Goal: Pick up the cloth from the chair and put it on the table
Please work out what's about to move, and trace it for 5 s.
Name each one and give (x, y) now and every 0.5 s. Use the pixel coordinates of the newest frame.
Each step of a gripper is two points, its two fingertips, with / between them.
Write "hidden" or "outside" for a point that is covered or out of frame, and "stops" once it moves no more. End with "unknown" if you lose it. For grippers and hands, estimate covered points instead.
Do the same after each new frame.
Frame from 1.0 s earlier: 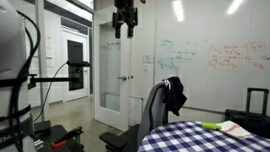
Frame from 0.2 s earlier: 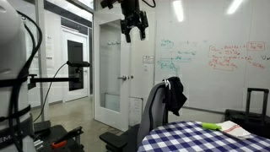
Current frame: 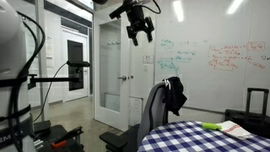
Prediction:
black cloth with white logo: (175, 95) (175, 95) (175, 95) (175, 95) (175, 95) (175, 95) (175, 95) (175, 95) (175, 95) (174, 99) (188, 107)
gripper: (151, 42)/(138, 46) (164, 49)/(154, 50) (173, 58)/(163, 58) (176, 61)/(167, 60) (177, 68)/(168, 67) (178, 74)/(170, 72) (179, 76)/(171, 75) (176, 78)/(170, 77) (174, 78)/(173, 78) (182, 80)/(182, 80) (213, 83)/(212, 83)

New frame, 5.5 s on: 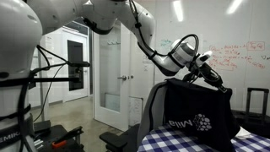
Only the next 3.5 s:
black cloth with white logo: (200, 115) (204, 116) (187, 137) stops
gripper: (224, 91)/(224, 91) (227, 90)/(226, 90) (226, 88)/(221, 87) (211, 78)/(201, 77) (182, 64)/(173, 62) (173, 60)/(163, 62) (179, 56)/(165, 60) (164, 52)/(150, 53)

